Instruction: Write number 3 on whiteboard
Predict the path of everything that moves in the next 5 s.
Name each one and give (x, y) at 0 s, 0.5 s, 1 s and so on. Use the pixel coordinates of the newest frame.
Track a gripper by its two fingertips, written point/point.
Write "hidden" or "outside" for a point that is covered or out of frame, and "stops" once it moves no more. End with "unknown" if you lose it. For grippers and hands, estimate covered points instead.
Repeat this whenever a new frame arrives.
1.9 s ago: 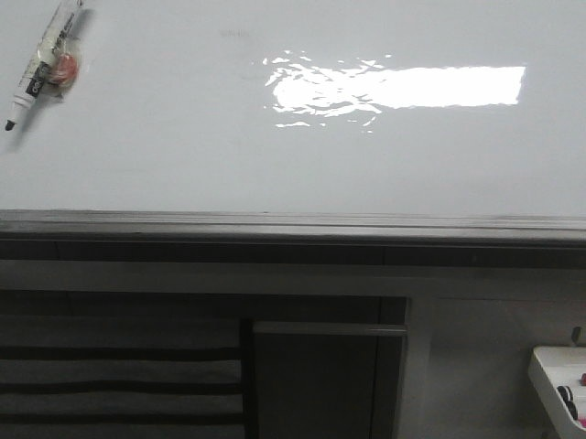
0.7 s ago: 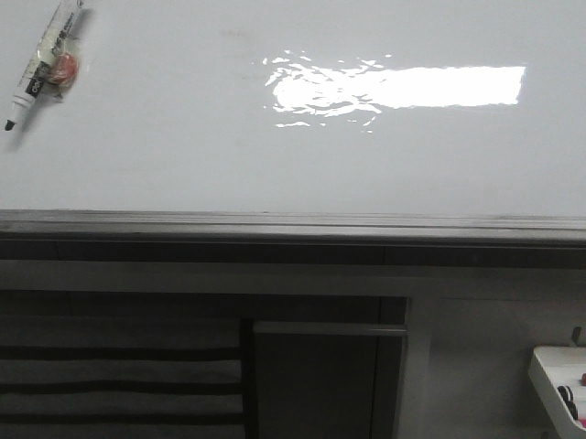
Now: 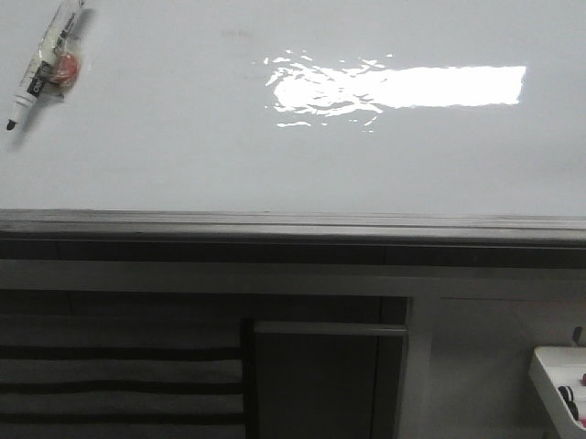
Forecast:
whiteboard marker with taped red magnet: (49, 59) (49, 59) (49, 59) (49, 59) (49, 59) (50, 59) (50, 58) (49, 55) (38, 41) (128, 50) (158, 55)
left gripper: outside outside outside outside outside outside outside (47, 105)/(51, 68) (26, 91)/(21, 58) (81, 115)/(88, 82) (102, 125)/(115, 92)

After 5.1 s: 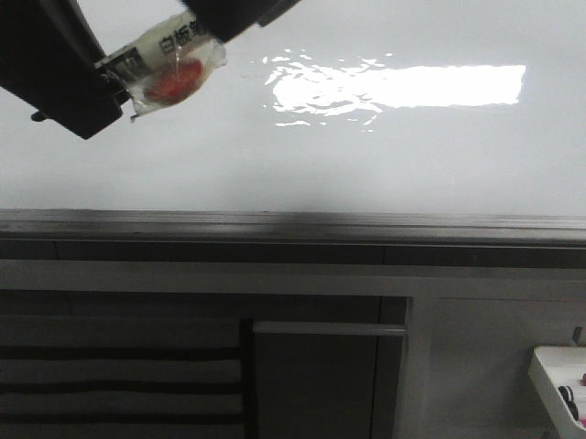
whiteboard marker with taped red magnet: (159, 56) (159, 57) (159, 58) (159, 57) (183, 47) (299, 22) (407, 9) (442, 31) (345, 9) (332, 52) (327, 101)
right gripper: (207, 26)/(260, 18) (190, 49)/(232, 42) (179, 68)/(209, 60) (179, 62)/(203, 57) (179, 56)/(203, 51) outside outside (480, 28)/(502, 39) outside (333, 48)/(353, 52) (326, 97)/(349, 102)

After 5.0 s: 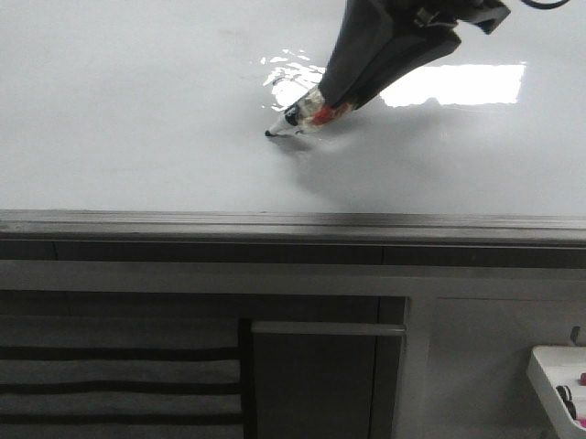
whiteboard marker with taped red magnet: (327, 101) (363, 143) (315, 110) (267, 77) (220, 44) (160, 41) (101, 39) (67, 59) (65, 66) stops
left gripper: outside outside outside outside (182, 124)/(184, 82) (135, 110)/(131, 75) (89, 96)/(78, 67) (62, 112)/(49, 71) (65, 117)/(55, 57) (73, 100)/(16, 90) outside
right gripper: (326, 97)/(349, 102) (363, 139)/(385, 142) (324, 107)/(345, 106) (286, 75)/(305, 70) (247, 43)/(266, 35) outside outside outside outside outside outside

